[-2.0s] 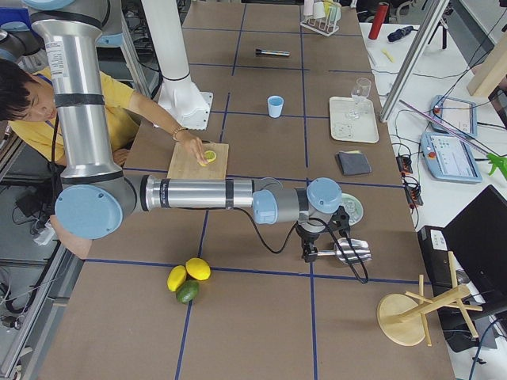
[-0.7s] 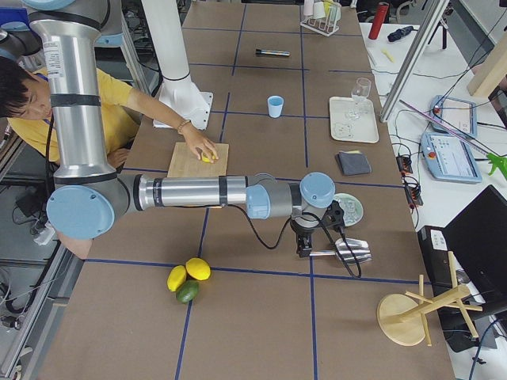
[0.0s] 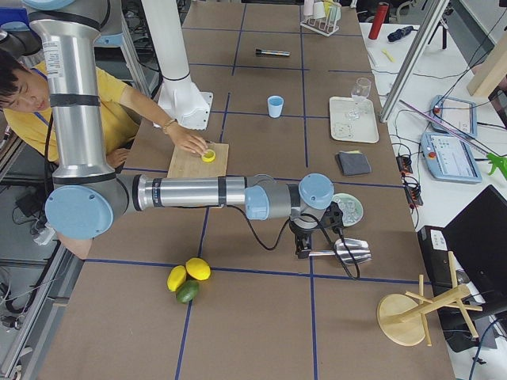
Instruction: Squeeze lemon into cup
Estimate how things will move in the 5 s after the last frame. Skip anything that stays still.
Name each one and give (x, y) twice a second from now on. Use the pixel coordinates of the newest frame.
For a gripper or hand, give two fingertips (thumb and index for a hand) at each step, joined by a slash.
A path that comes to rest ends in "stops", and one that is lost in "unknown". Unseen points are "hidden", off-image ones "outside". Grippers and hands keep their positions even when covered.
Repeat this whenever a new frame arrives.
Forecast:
human hand (with bracelet) on the right: (195, 153)/(204, 154) (146, 160)/(152, 165) (104, 177)/(108, 185) (81, 218)/(82, 225) (59, 258)/(57, 264) outside outside outside outside outside outside
robot's right gripper: (293, 226)/(298, 252) (294, 226)/(299, 251) (295, 218)/(301, 243) (284, 186)/(288, 208) (262, 151)/(261, 170) (237, 142)/(234, 158) (217, 141)/(213, 156) (212, 145)/(208, 160) (210, 146)/(206, 161) stops

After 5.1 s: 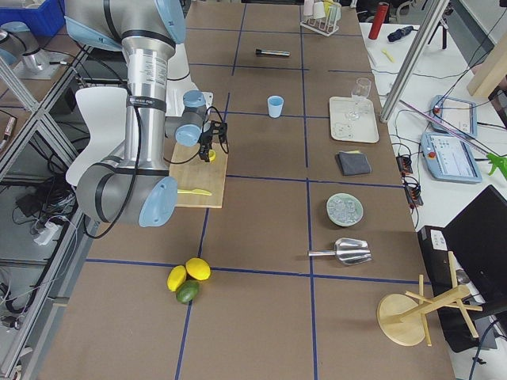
yellow lemon slice: (210, 154) (211, 153) (213, 150) (216, 146) (219, 142) (239, 123) (259, 105) (269, 98) (277, 96) (280, 95) hidden
robot's right gripper: (209, 151)/(207, 161) (211, 151)/(209, 159) (211, 152)/(209, 158) (211, 150)/(209, 157) (217, 141)/(216, 148) (233, 123)/(232, 131) (257, 102)/(255, 110) (273, 93)/(270, 100) (278, 93)/(275, 100) stops

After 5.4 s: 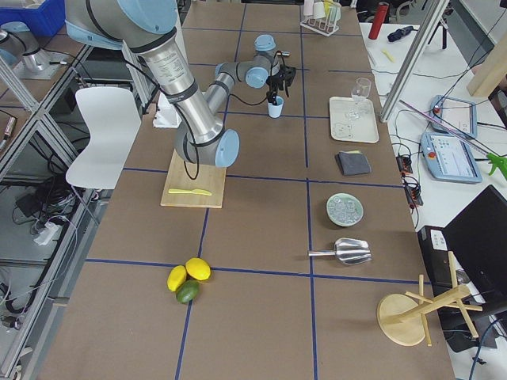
steel muddler with black tip: (273, 52) (273, 52) (273, 52) (273, 52) (273, 52) (273, 52) (272, 54) (272, 58) (278, 59) (289, 58) (291, 62)
robot's left gripper: outside (293, 8)/(291, 13) (288, 29)/(286, 36) (286, 44)/(283, 51) (283, 49)/(281, 56) (282, 52)/(280, 56) (283, 52)/(282, 54) (282, 60)/(280, 62) (287, 57)/(283, 57) (303, 47)/(299, 48) (296, 51)/(292, 53)
robot's right gripper: (280, 91)/(275, 104) (280, 99)/(275, 114) (281, 115)/(277, 132) (279, 118)/(276, 135) (279, 119)/(276, 136) (279, 119)/(275, 136) (279, 118)/(275, 135) (278, 122)/(275, 139) (281, 134)/(278, 151) (281, 139)/(279, 156) (283, 137)/(281, 155)

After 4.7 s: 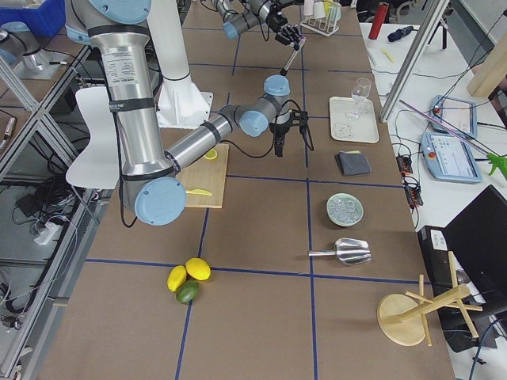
steel muddler with black tip: (293, 57) (290, 65) (287, 72) (284, 80) hidden hidden hidden (297, 58) (297, 55) (298, 50) (298, 45)
robot's left gripper: (301, 47)/(297, 50) (293, 53)/(290, 55) (289, 62)/(285, 64) (288, 67)/(285, 69) (285, 76)/(282, 78) (284, 81)/(281, 84) (287, 74)/(284, 76) (299, 49)/(295, 51) (313, 43)/(310, 46) (318, 48)/(315, 50) (311, 43)/(310, 44)

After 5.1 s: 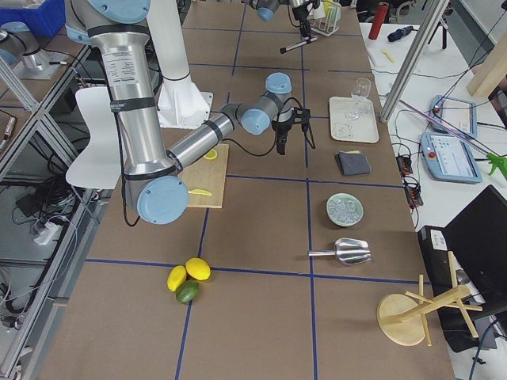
steel muddler with black tip: (298, 44) (285, 42) (280, 42) (277, 45) (274, 48) stops
robot's left gripper: (308, 42)/(307, 43) (294, 41)/(294, 43) (290, 41)/(289, 44) (286, 47)/(285, 49) (284, 48)/(283, 51) (281, 49)/(281, 52) (281, 49)/(280, 52) (281, 49)/(280, 52) (283, 44)/(281, 52) (291, 31)/(288, 39) (296, 5)/(291, 13)
robot's right gripper: (284, 136)/(282, 154) (284, 136)/(282, 154) (284, 137)/(282, 154) (284, 137)/(282, 154) (284, 137)/(282, 154) (284, 136)/(282, 153) (284, 135)/(282, 153) (284, 135)/(282, 153) (286, 136)/(283, 153) (300, 149)/(299, 169) (312, 181)/(314, 203)

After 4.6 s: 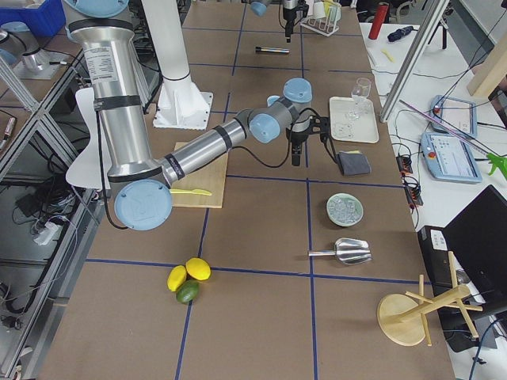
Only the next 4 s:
human hand on the left: outside outside (49, 280)/(52, 290) (53, 261)/(55, 270) (57, 242)/(59, 250) outside outside outside outside
robot's left gripper: (292, 29)/(289, 36) (297, 2)/(291, 10) outside outside outside stops
robot's right gripper: (302, 152)/(301, 172) (312, 184)/(315, 207) (302, 222)/(304, 249) (299, 230)/(302, 257) (297, 228)/(301, 255) stops

